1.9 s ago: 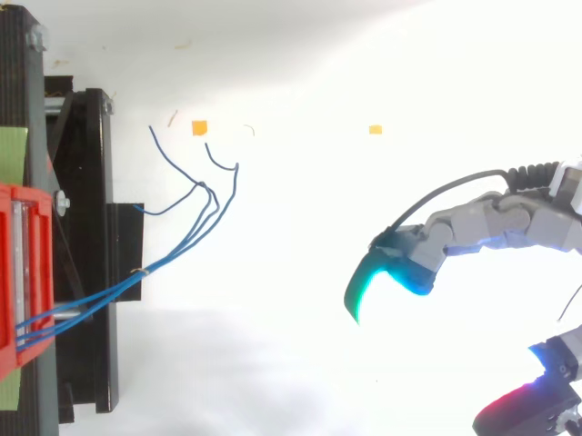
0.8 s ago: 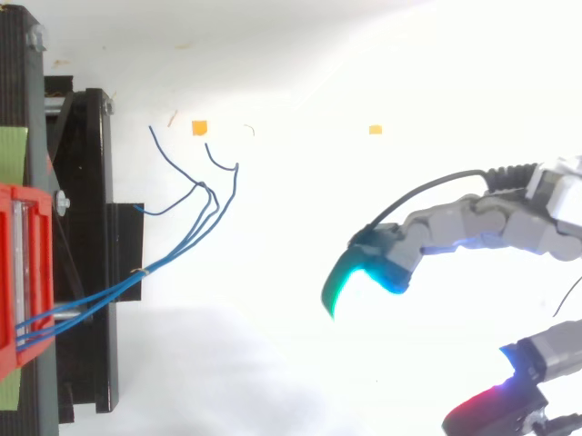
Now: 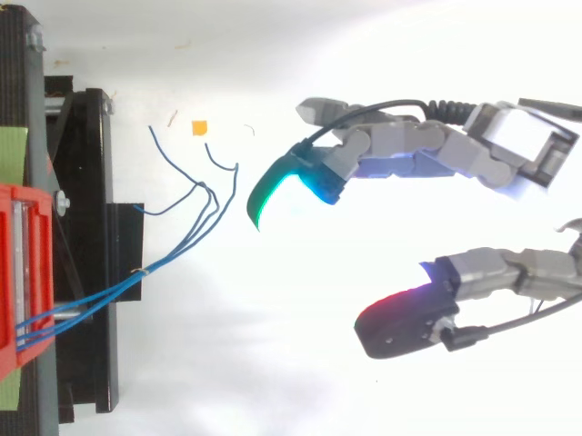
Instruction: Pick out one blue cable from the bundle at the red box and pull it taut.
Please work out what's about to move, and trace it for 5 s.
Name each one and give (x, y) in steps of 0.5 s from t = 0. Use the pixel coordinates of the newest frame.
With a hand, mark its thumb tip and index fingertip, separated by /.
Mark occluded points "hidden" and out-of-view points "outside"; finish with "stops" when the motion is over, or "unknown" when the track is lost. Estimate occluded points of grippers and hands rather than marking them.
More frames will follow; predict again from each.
blue cable: (155, 264) (155, 264) (155, 264) (155, 264) (145, 272) (154, 277) (163, 281) (167, 285) (170, 288) (162, 277) (156, 266)
blue cable: (150, 268) (150, 268) (150, 268) (150, 268) (142, 276) (149, 278) (156, 280) (160, 283) (163, 289) (157, 278) (151, 269)
blue cable: (169, 260) (169, 260) (169, 260) (169, 260) (161, 271) (167, 275) (173, 280) (176, 283) (179, 287) (174, 274) (170, 262)
robot hand: (351, 316)/(272, 229) (296, 292)/(229, 220) (288, 243)/(224, 167) (215, 271)/(160, 212) (135, 304)/(87, 257) (140, 341)/(89, 300) (145, 379)/(90, 343) (143, 372)/(96, 363) (156, 391)/(115, 378) (156, 370)/(116, 357) (153, 349)/(113, 331)

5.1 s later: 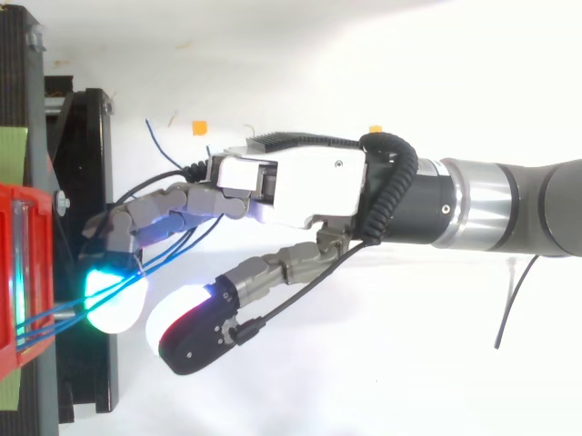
blue cable: (155, 264) (154, 264) (156, 263) (159, 262) (164, 261) (168, 263) (171, 263) (172, 272) (174, 280) (177, 280) (177, 284)
blue cable: (150, 268) (149, 266) (151, 265) (154, 264) (161, 265) (164, 269) (167, 269) (168, 277) (170, 284) (173, 286) (173, 290)
blue cable: (169, 260) (168, 259) (170, 259) (172, 260) (174, 261) (177, 264) (179, 265) (181, 272) (183, 280) (185, 281) (186, 286)
robot hand: (153, 345)/(112, 326) (146, 324)/(99, 303) (149, 322)/(107, 306) (153, 324)/(122, 313) (152, 315)/(137, 312) (146, 296)/(145, 315) (141, 300)/(148, 313) (138, 311)/(144, 322) (135, 322)/(140, 331) (117, 328)/(128, 335) (111, 334)/(125, 339)

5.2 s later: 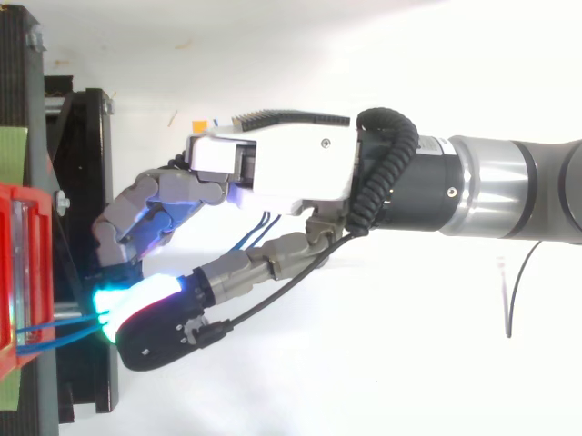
blue cable: (176, 287) (175, 290) (174, 291) (176, 291) (181, 294) (181, 296) (181, 299) (185, 311) (186, 318) stops
blue cable: (173, 292) (171, 295) (171, 296) (172, 296) (178, 302) (178, 305) (178, 307) (181, 325) (182, 335) stops
blue cable: (185, 289) (184, 291) (184, 292) (185, 292) (190, 299) (190, 302) (191, 304) (193, 324) (195, 336) stops
robot hand: (112, 337)/(126, 340) (141, 352)/(129, 338) (149, 355)/(130, 337) (127, 339)/(128, 338) (137, 356)/(127, 340) (125, 339)/(129, 340) (126, 343)/(130, 341) (151, 368)/(136, 341) (165, 380)/(139, 342) (161, 379)/(138, 342) (149, 372)/(138, 341)

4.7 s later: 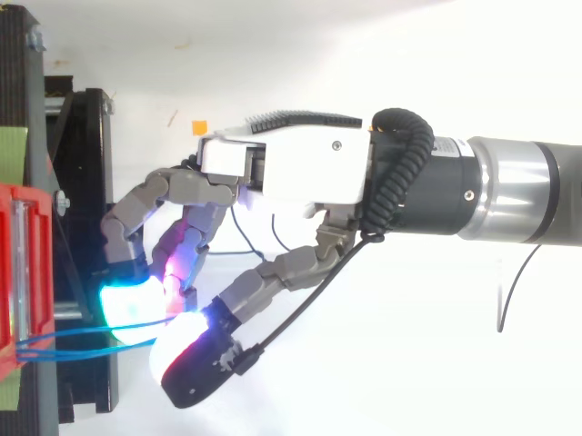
blue cable: (183, 332) (184, 332) (184, 341) (185, 344) (177, 338) (173, 335) (172, 337) (171, 337) (175, 336) (178, 335) (181, 337)
blue cable: (195, 333) (196, 333) (197, 344) (197, 348) (193, 341) (190, 337) (189, 339) (188, 339) (189, 339) stops
robot hand: (157, 378)/(137, 341) (144, 368)/(139, 342) (164, 382)/(146, 348) (170, 385)/(152, 347) (170, 375)/(155, 346) (166, 368)/(140, 350) (152, 376)/(126, 349) (138, 370)/(121, 348) (130, 360)/(123, 348) (121, 349)/(125, 348) (138, 346)/(148, 347)

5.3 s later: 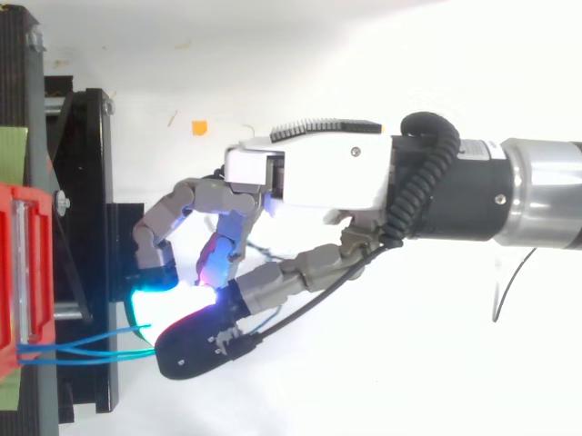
blue cable: (186, 314) (199, 315) (232, 307) (264, 299) (249, 296) (250, 313) (251, 318) (251, 323) stops
blue cable: (183, 340) (195, 339) (178, 306) (150, 266) (158, 264) (158, 271) (154, 270) stops
blue cable: (192, 344) (201, 342) (192, 339) (176, 339) (180, 338) (177, 352) stops
robot hand: (152, 345)/(165, 347) (201, 335)/(213, 337) (259, 321)/(267, 322) (303, 311)/(303, 309) (291, 306)/(285, 304) (291, 322)/(285, 317) (290, 326)/(286, 318) stops

